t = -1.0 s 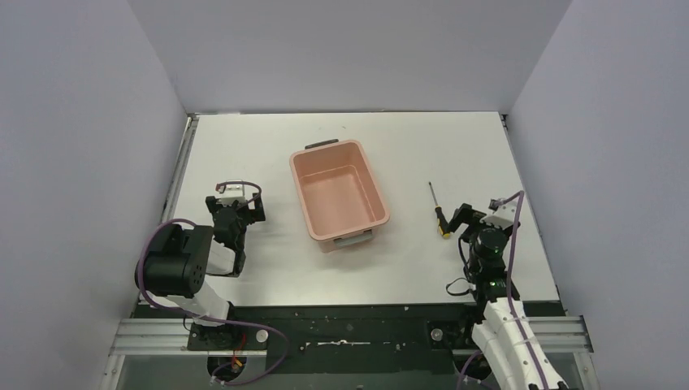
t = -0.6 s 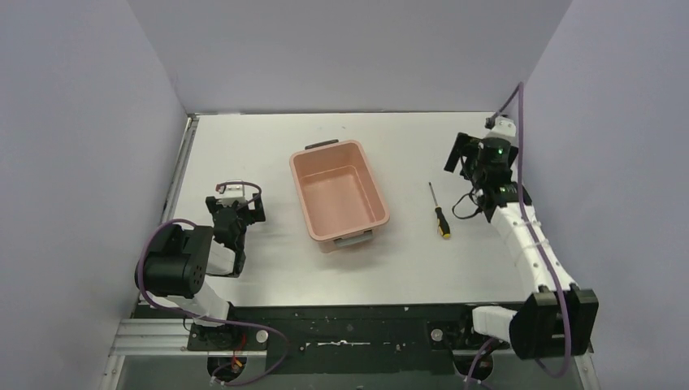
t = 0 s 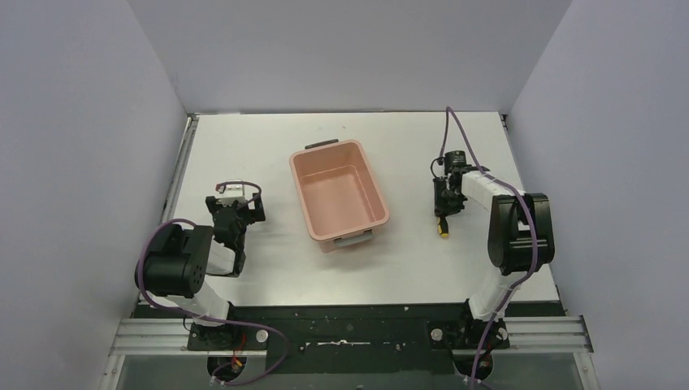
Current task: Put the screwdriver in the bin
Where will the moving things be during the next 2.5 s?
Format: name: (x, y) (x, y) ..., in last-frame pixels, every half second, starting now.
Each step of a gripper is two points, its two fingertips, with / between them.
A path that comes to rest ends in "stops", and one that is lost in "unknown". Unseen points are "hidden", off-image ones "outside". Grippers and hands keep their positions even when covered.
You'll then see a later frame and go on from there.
black and yellow screwdriver: (439, 212) (433, 180) (386, 195) (346, 208) stops
right gripper: (438, 217)/(446, 217) (432, 184)/(439, 184) (385, 201)/(393, 200) (346, 216)/(355, 213) (345, 192)/(362, 189) (360, 169)/(383, 167)

